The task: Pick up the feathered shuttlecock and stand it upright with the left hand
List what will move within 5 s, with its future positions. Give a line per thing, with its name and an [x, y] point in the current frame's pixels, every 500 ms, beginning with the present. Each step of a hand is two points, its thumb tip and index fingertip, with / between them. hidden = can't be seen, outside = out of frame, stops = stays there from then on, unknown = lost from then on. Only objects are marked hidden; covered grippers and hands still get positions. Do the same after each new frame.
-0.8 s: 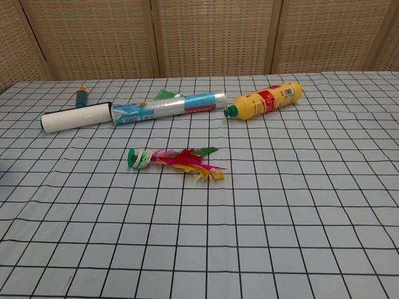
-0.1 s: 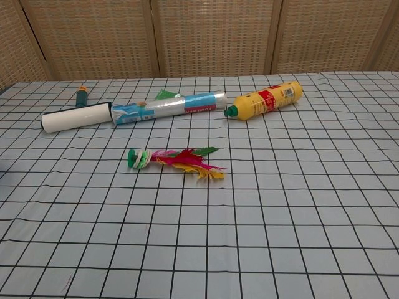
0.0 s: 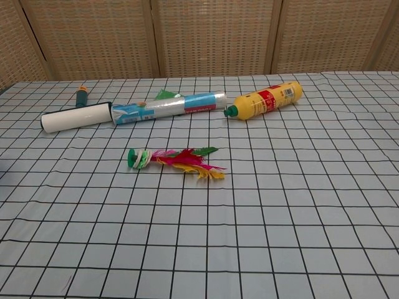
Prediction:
colorful feathered shuttlecock: [176, 161] [176, 161] [176, 161] [176, 161] [176, 161] [176, 161] [176, 161] [176, 161] [175, 162] [165, 145] [132, 118]
left robot hand: outside outside [54, 130]/[87, 67] [138, 133]/[155, 112] [168, 149]/[179, 134] [184, 163]/[193, 148] [190, 169]/[198, 154] [186, 169]/[193, 156] [185, 164]/[190, 155] [173, 138]/[179, 128] [126, 111]/[134, 93]

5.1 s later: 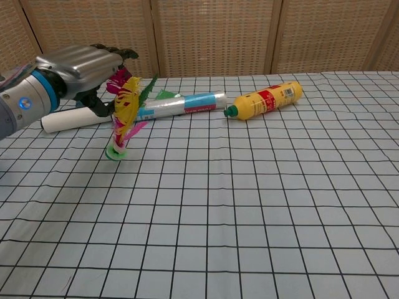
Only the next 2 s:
colorful feathered shuttlecock: [125, 112] [101, 114] [96, 119] [90, 123] [85, 124]
left robot hand: [115, 106]/[123, 86] [88, 110]/[103, 80] [83, 125]/[101, 73] [55, 138]/[74, 67] [17, 143]/[36, 64]

